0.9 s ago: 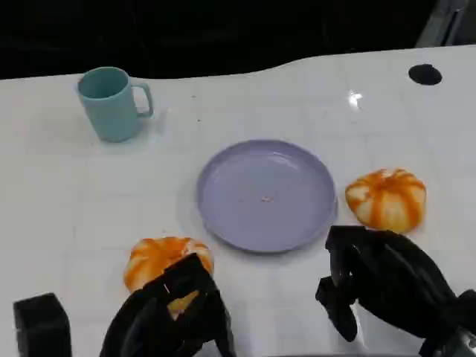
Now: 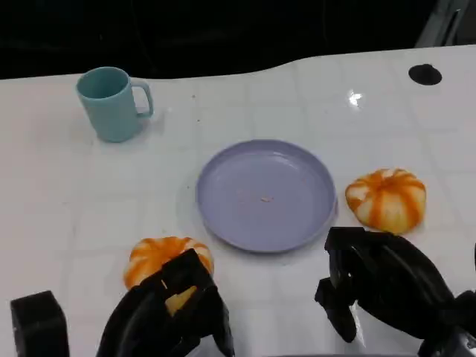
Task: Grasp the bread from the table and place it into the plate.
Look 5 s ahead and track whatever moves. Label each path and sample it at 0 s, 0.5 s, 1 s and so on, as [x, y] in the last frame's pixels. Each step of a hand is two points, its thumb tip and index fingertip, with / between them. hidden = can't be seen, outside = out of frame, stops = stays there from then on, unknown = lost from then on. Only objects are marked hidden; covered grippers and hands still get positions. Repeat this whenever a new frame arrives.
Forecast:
orange striped bread bun: [168, 273] [168, 273] [168, 273] [168, 273] [169, 271] [169, 264] [161, 252] [143, 232] [167, 190] [217, 173] [246, 180]
hand on the left: [230, 354]/[222, 305] [218, 286]/[234, 239] [187, 307]/[206, 215] [168, 303]/[186, 216] [165, 292]/[181, 225] [161, 283]/[180, 235] [155, 273]/[171, 234] [147, 261]/[149, 218] [171, 224]/[171, 180] [219, 204]/[220, 163] [245, 211]/[251, 170]

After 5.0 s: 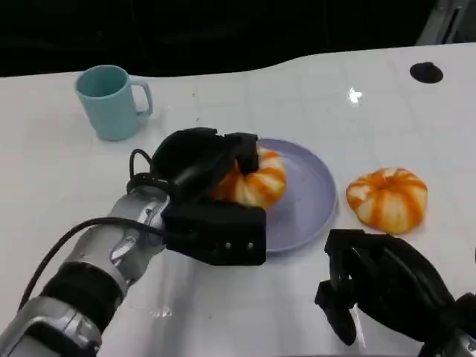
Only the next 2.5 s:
orange striped bread bun: [246, 180] [244, 208] stops
hand on the left: [245, 211]/[251, 170] [241, 222]/[257, 167] [244, 219]/[265, 150] [257, 211]/[267, 163] [239, 306]/[236, 256] [234, 342]/[232, 283]

